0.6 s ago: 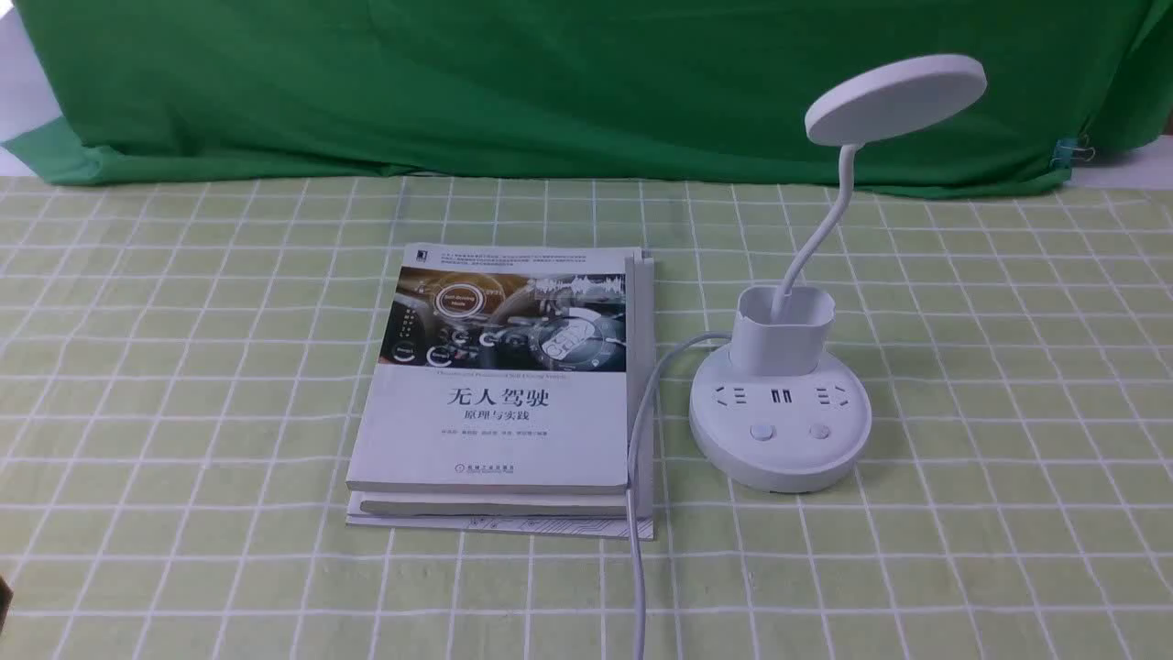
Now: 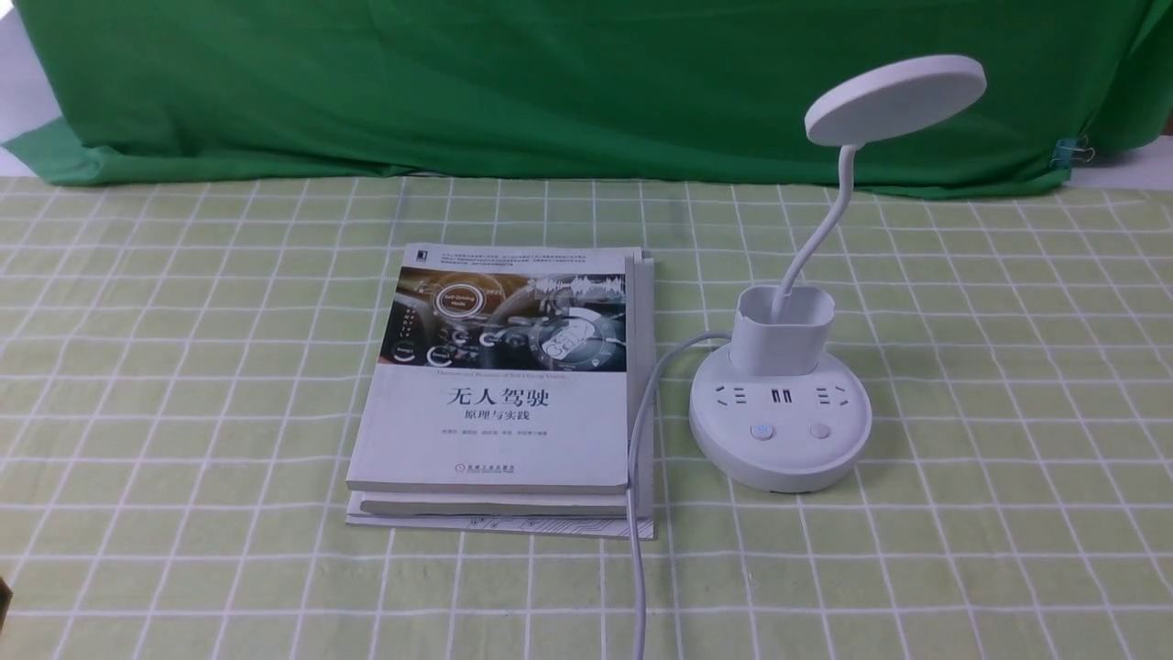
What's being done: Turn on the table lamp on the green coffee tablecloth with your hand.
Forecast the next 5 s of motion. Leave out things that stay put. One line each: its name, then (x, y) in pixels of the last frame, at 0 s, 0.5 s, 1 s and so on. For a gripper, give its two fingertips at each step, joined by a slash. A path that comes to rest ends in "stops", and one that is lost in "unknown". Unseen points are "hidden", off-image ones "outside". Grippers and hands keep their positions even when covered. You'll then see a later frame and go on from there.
robot's right gripper: outside outside outside outside (1105, 485)/(1110, 485) (862, 420)/(866, 419) (821, 430)/(825, 429) (816, 412)/(819, 411) (814, 429)/(817, 428) (828, 402)/(832, 401) (933, 459)/(937, 458)

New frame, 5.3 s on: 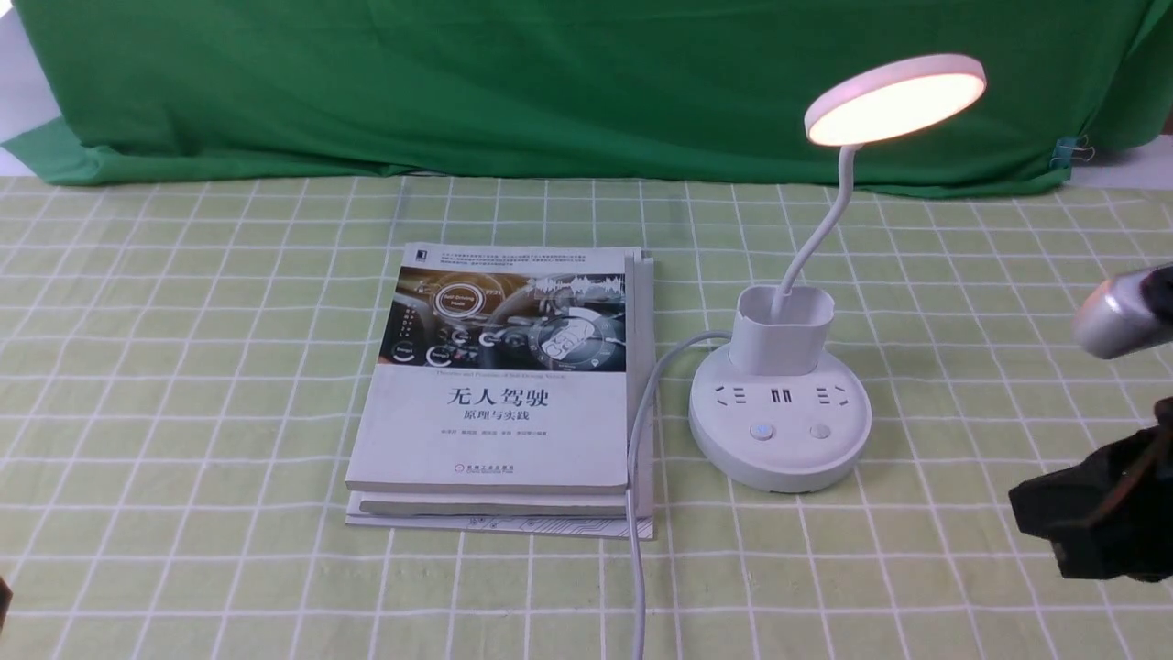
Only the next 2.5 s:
robot's right gripper: (1026, 505)/(1031, 503) (1137, 439)/(1150, 434) outside outside stops

